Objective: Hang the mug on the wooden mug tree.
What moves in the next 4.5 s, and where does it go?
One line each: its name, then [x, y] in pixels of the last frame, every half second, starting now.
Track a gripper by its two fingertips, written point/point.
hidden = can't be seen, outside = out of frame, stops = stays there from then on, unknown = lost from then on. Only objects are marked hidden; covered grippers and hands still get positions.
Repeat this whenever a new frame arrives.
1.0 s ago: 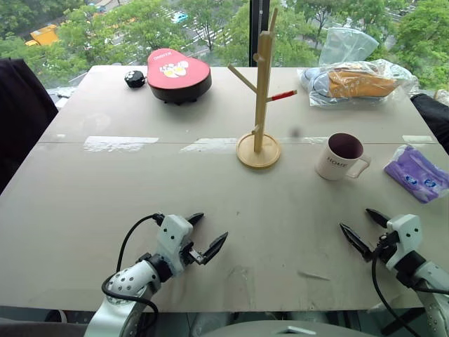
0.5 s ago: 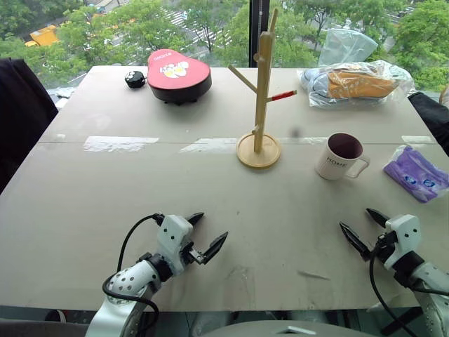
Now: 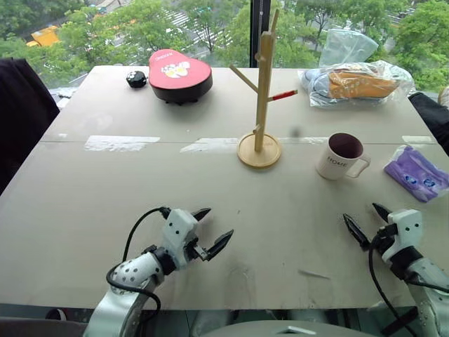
cream HOME mug: [341, 157] [337, 155] [335, 154] [325, 146] [309, 133] [288, 119] [299, 124] [280, 105] [277, 115] [279, 118]
left gripper: [211, 209]/[234, 230] [252, 181]/[269, 214] [257, 171]/[275, 204] [249, 160]/[271, 191] [236, 144]/[264, 172] [221, 133]/[255, 157] [213, 145]/[249, 165] stops
right gripper: [343, 214]/[373, 203] [351, 179]/[384, 178] [345, 168]/[374, 168] [335, 149]/[351, 147] [320, 122]/[328, 117] [297, 96]/[298, 88] [308, 101]/[309, 95] [291, 84]/[292, 77] [299, 99]/[303, 80] [321, 109]/[333, 80]

